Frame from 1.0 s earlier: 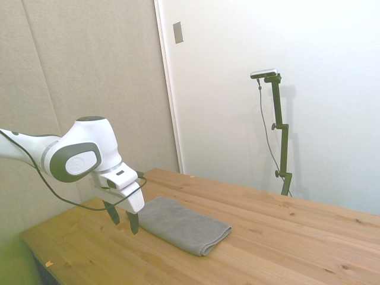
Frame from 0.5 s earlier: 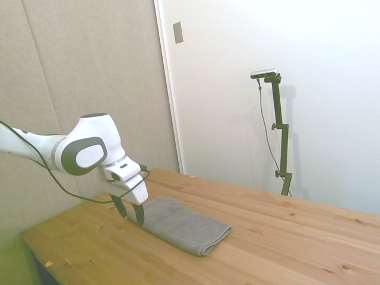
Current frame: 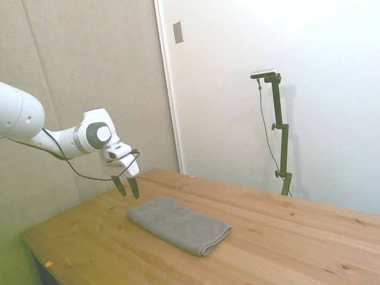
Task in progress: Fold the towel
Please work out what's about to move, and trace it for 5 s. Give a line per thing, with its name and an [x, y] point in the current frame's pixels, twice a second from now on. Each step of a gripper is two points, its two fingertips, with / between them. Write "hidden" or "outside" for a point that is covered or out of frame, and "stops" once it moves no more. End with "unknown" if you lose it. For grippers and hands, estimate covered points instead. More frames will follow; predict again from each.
gripper: [136, 196]/[125, 194] [141, 198]/[133, 199] [143, 202]/[135, 203] [148, 203]/[141, 204] [152, 205]/[144, 205] [153, 206]/[144, 206] [151, 207]/[145, 207] [151, 209]/[148, 209] [149, 210]/[149, 210] [147, 205]/[147, 205] [155, 194]/[155, 194]

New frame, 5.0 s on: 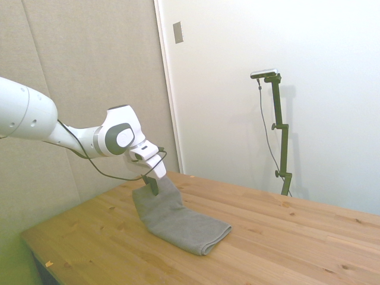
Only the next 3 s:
gray towel: [179, 219] [182, 218] [190, 223] [198, 228] [201, 230] stops
gripper: [155, 194]/[155, 194] [162, 190]/[162, 190] [178, 197]/[178, 197] [200, 209]/[200, 209] [203, 217]/[203, 216] [206, 219]/[199, 213] [181, 225]/[169, 213]

